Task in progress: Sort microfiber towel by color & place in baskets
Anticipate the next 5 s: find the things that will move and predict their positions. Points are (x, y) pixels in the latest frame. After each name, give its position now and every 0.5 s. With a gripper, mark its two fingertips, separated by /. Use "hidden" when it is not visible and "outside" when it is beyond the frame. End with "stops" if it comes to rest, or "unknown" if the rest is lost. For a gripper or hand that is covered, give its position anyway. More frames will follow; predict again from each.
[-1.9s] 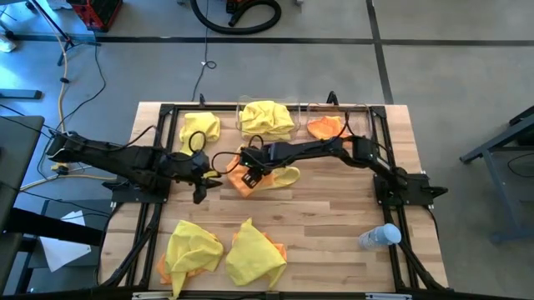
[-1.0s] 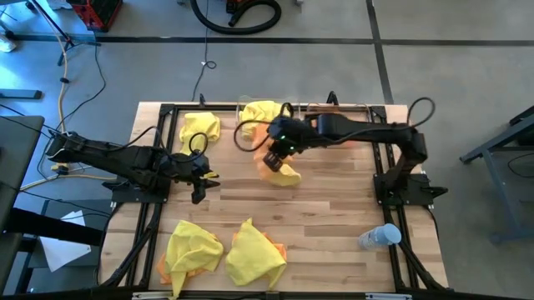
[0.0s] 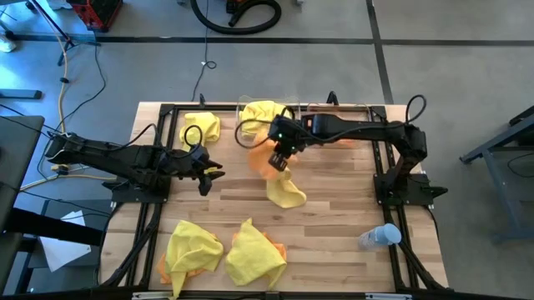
orange towel: (267, 154) (268, 158) (271, 168) (272, 168) (273, 168) (273, 168) (274, 167) (274, 167) (274, 164) (308, 138) (338, 110)
robot's right gripper: (276, 151)/(276, 151) (271, 158)/(273, 156) (279, 167)/(282, 165) (278, 168)/(283, 165) (277, 164)/(281, 160) (282, 161)/(282, 161) (289, 145)/(289, 144) (280, 164)/(285, 160) (282, 156)/(283, 156) (320, 117)/(320, 117) (358, 86)/(358, 86)

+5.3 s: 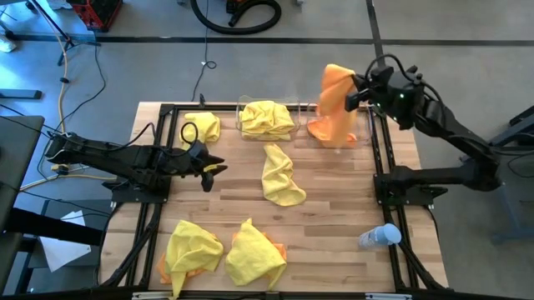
orange towel: (337, 105) (337, 101) (337, 97) (337, 102) (336, 120) (335, 120) (335, 120) (334, 127) stops
robot's right gripper: (353, 76)/(353, 75) (363, 100)/(363, 100) (337, 103)/(337, 103) (361, 59)/(361, 59) (344, 103)/(344, 103) (359, 120)/(359, 120) (339, 109)/(339, 109) (337, 125)/(337, 125) (331, 127)/(331, 127) (329, 127)/(334, 125) (349, 112)/(356, 111)

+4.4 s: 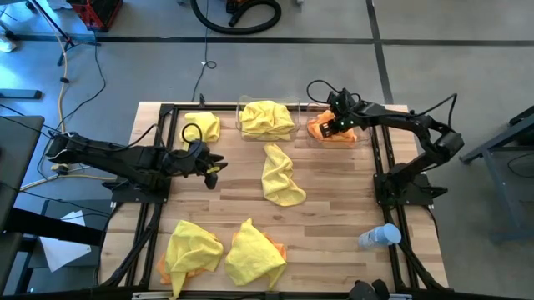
yellow towel: (191, 253) (191, 253) (191, 253) (191, 253) (191, 253) (195, 257) (223, 205) (251, 152) (273, 111) (274, 114) (275, 117)
robot's left gripper: (224, 158)/(227, 163) (225, 160)/(228, 166) (223, 173)/(225, 180) (199, 216)/(201, 223) (194, 233)/(196, 239) (204, 230)/(204, 230) (230, 174)/(230, 174) (261, 90)/(261, 90) (287, 85)/(287, 85) (278, 94)/(278, 94) (288, 124)/(288, 124)
robot's right gripper: (329, 128)/(333, 127) (344, 111)/(351, 109) (346, 139)/(353, 139) (338, 155)/(344, 152) (337, 163)/(342, 158) (338, 165)/(343, 160) (335, 161)/(339, 156) (332, 152)/(338, 147) (334, 141)/(341, 139) stops

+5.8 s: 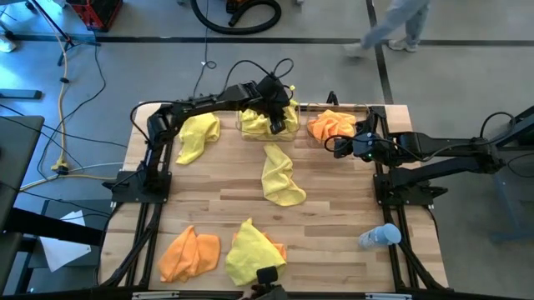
yellow towel: (281, 177) (281, 177) (281, 177) (281, 177) (281, 177) (281, 177) (281, 177) (281, 177) (277, 162) (270, 137) (264, 112)
robot's left gripper: (285, 114)/(286, 118) (284, 112)/(285, 117) (281, 119)/(283, 123) (280, 111)/(283, 114) (270, 152)/(273, 156) (249, 176)/(253, 180) (229, 179)/(231, 183) (217, 175)/(219, 178) (211, 167)/(213, 171) (212, 162)/(213, 166) (212, 154)/(214, 158)
robot's right gripper: (335, 139)/(342, 138) (335, 140)/(342, 139) (331, 144)/(338, 142) (331, 147)/(338, 145) (330, 156)/(336, 151) (317, 156)/(322, 151) (289, 160)/(294, 154) (280, 174)/(286, 170) (276, 182)/(280, 179) (269, 159)/(269, 159) (269, 108)/(269, 108)

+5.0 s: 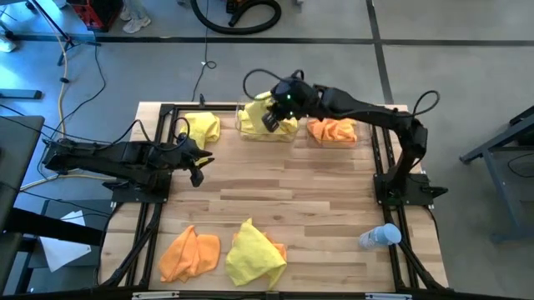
yellow towel: (264, 112) (266, 112) (265, 118) (268, 118) (270, 117) (271, 118) (268, 122) stops
robot's left gripper: (212, 154)/(214, 158) (215, 143)/(217, 146) (214, 140)/(216, 142) (217, 142)/(219, 145) (218, 145)/(221, 148) (219, 146)/(221, 149) (219, 148)/(221, 150) (221, 154)/(223, 156) (219, 158)/(221, 161) (219, 158)/(220, 162) (224, 165)/(226, 168)
robot's right gripper: (269, 108)/(269, 108) (267, 106)/(267, 106) (260, 117)/(260, 117) (263, 126)/(265, 123) (267, 111)/(272, 107) (264, 111)/(270, 107) (265, 124)/(271, 120) (255, 126)/(260, 122) (258, 123)/(264, 120) (275, 123)/(282, 119) (298, 161)/(304, 155)

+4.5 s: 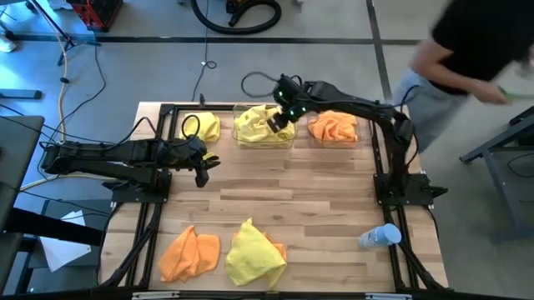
orange towel: (189, 255) (189, 255) (189, 255) (189, 255) (203, 233) (228, 196) (261, 166) (280, 153) (288, 145) (319, 137) (350, 116)
robot's left gripper: (219, 158)/(220, 162) (224, 165)/(226, 168) (219, 182)/(221, 184) (193, 229)/(197, 232) (195, 256)/(195, 257) (217, 205)/(217, 205) (257, 161)/(257, 161) (282, 149)/(282, 149) (287, 135)/(287, 135) (282, 133)/(282, 133) (266, 122)/(266, 123)
robot's right gripper: (275, 123)/(282, 119) (298, 161)/(304, 155) (324, 188)/(329, 182) (328, 190)/(332, 183) (328, 192)/(332, 185) (324, 186)/(329, 179) (305, 170)/(309, 158) (281, 151)/(289, 136) (280, 143)/(283, 138) (306, 130)/(307, 130) (350, 101)/(350, 101)

